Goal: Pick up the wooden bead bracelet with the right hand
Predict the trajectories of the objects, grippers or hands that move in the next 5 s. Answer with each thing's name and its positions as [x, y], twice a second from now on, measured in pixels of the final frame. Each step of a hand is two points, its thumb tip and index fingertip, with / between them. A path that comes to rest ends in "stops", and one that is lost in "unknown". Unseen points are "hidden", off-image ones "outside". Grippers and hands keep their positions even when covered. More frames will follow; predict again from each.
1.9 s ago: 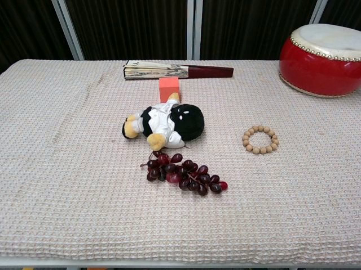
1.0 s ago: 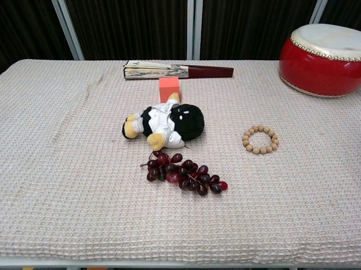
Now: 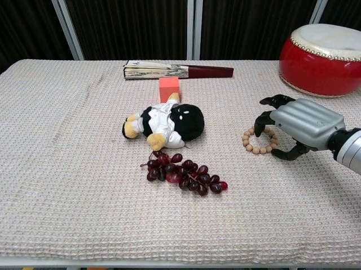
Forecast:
wooden bead bracelet: [261, 140] [259, 138] [257, 137] [251, 115] [272, 65] [271, 66] [266, 76] [261, 82] [255, 83] [253, 82] [253, 77]
right robot hand: [272, 151]/[258, 136] [269, 151]/[262, 145] [266, 148]/[260, 142] [263, 106]/[258, 111] [278, 51]/[265, 61] [293, 35]/[258, 38] [280, 41]/[256, 62] [267, 48]/[253, 77] [258, 60]/[246, 79] [257, 62]/[242, 79] [260, 64]/[234, 70]

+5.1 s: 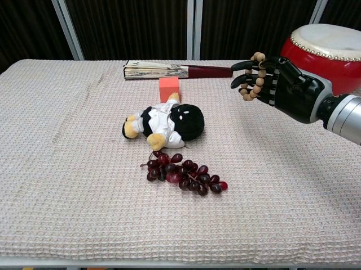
wooden bead bracelet: [253, 76] [252, 76] [255, 75] [253, 76] [253, 76] [253, 75] [250, 71] [253, 66] [261, 68] [280, 71] [269, 114]
right robot hand: [261, 64]/[232, 68] [270, 73]/[230, 65] [271, 73]/[232, 62] [261, 56]/[232, 67] [260, 62]/[234, 72] [263, 65]/[228, 66] [267, 66]/[228, 61] [276, 69]/[231, 53] [278, 45]/[249, 62] [280, 60]/[272, 76] [276, 114]/[273, 112]

